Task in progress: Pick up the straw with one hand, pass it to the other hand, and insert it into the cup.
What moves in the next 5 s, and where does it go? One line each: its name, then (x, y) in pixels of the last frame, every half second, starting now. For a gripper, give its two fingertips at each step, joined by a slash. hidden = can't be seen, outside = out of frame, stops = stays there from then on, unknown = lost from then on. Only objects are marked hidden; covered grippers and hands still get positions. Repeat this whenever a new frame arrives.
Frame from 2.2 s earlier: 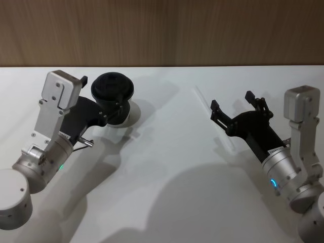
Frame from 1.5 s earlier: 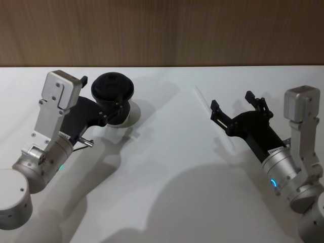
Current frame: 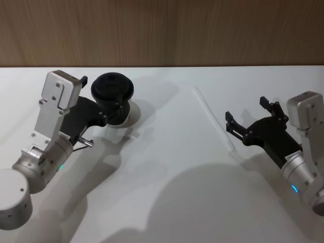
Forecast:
white straw: (215, 119) (215, 119) (215, 119) (215, 119) (215, 119) (215, 119) (215, 119) (215, 119) (216, 119) (216, 119) (216, 101)
robot's right gripper: (229, 114)/(262, 99) (230, 123)/(262, 108) (231, 126)/(262, 112) (226, 131)/(256, 117) (221, 135)/(250, 121) (215, 137)/(244, 123) (213, 137)/(241, 124) (218, 134)/(238, 125) (226, 136)/(233, 133) (229, 138)/(231, 137) (231, 127)/(232, 127)

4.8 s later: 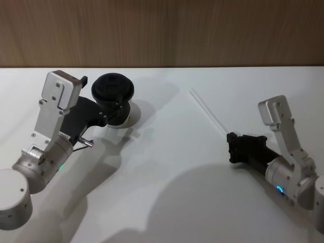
white straw: (215, 118) (218, 77) (223, 34) (209, 30) (192, 34) (184, 36) (178, 36) stops
robot's left gripper: (86, 78)/(120, 95) (86, 78)/(120, 95) (88, 72)/(122, 90) (101, 50)/(134, 70) (117, 12)/(150, 32) outside outside outside outside outside (144, 2)/outside
robot's right gripper: (230, 137)/(231, 136) (234, 103)/(236, 103) (239, 61)/(240, 61) (224, 49)/(226, 48) (205, 57)/(206, 57) (198, 61)/(199, 60) (196, 62)/(197, 61) stops

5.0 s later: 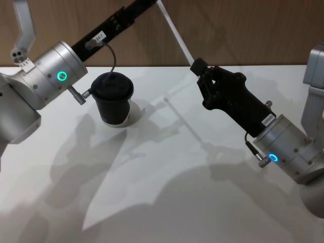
white straw: (178, 36) (178, 36) (178, 36) (176, 37) (170, 37) (163, 39) (148, 32) (122, 26) (103, 26) (99, 28) (102, 28)
robot's left gripper: (144, 2)/outside (157, 5)/outside (164, 1)/outside outside (154, 1)/(155, 0) outside outside outside outside outside outside
robot's right gripper: (195, 62)/(197, 62) (195, 62)/(196, 62) (195, 62)/(197, 62) (195, 62)/(196, 62) (195, 62)/(197, 61) (186, 64)/(200, 56) (180, 68)/(207, 53) stops

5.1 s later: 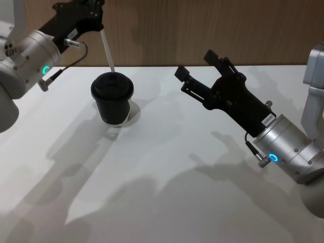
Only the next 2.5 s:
white straw: (102, 28) (104, 32) (106, 36) (108, 49) (112, 67) (112, 67)
robot's left gripper: outside outside/(104, 0) (106, 6)/(108, 7) (106, 20)/(111, 22) (100, 18)/(118, 27) (87, 21)/(121, 41)

